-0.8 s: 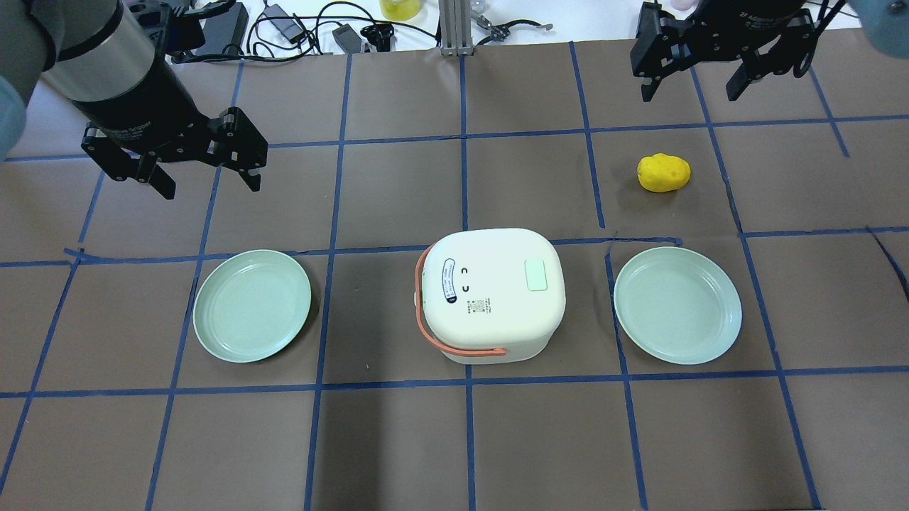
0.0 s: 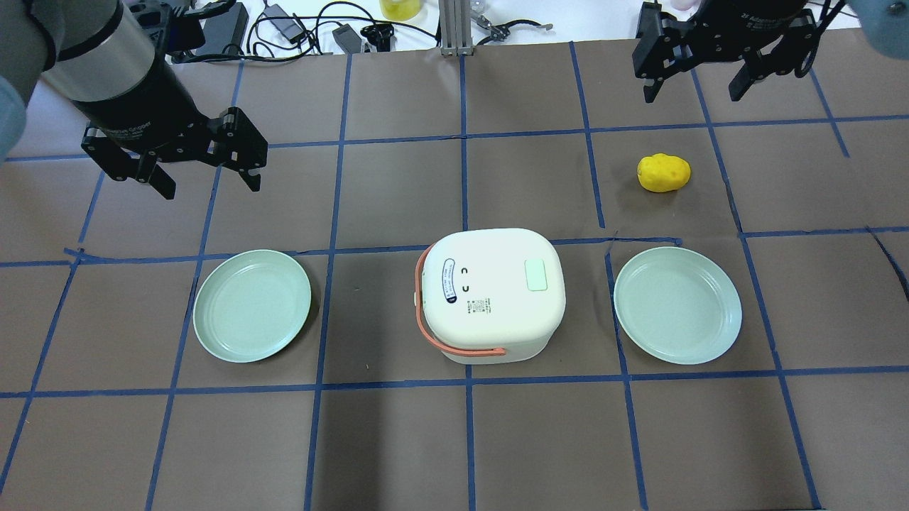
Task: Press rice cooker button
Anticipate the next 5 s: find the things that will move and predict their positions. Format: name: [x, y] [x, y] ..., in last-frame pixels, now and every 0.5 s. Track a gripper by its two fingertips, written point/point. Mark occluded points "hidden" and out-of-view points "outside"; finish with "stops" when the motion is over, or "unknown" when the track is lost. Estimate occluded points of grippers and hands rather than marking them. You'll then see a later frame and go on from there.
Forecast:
robot's right gripper: [650, 96]/[729, 95] [649, 96]/[729, 95] [647, 97]/[726, 96] [620, 139]/[662, 138] [578, 207]/[578, 207] [547, 248]/[547, 248] [539, 265]/[539, 265] [538, 268]/[538, 268] [534, 247]/[548, 246] [549, 170]/[609, 170] [604, 111]/[680, 116]

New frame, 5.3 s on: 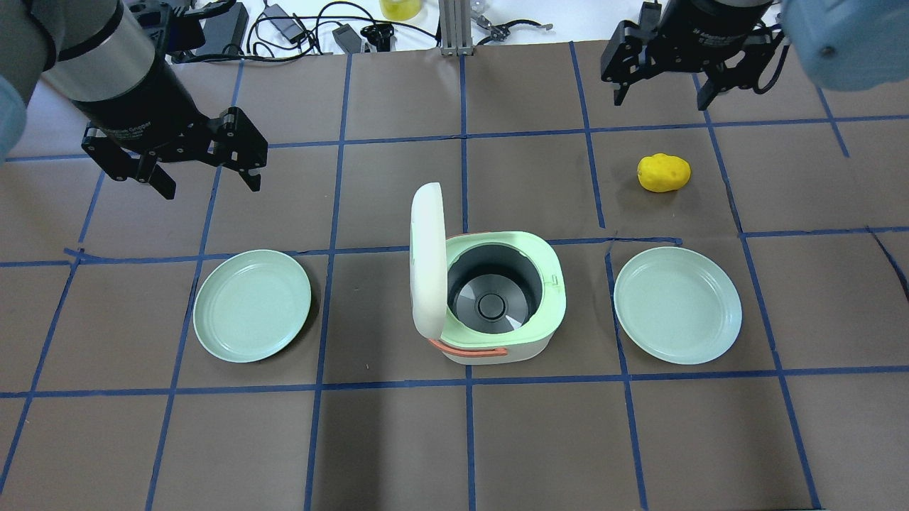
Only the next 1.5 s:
robot's right gripper: [639, 85]/[717, 90] [658, 78]/[738, 81] stops

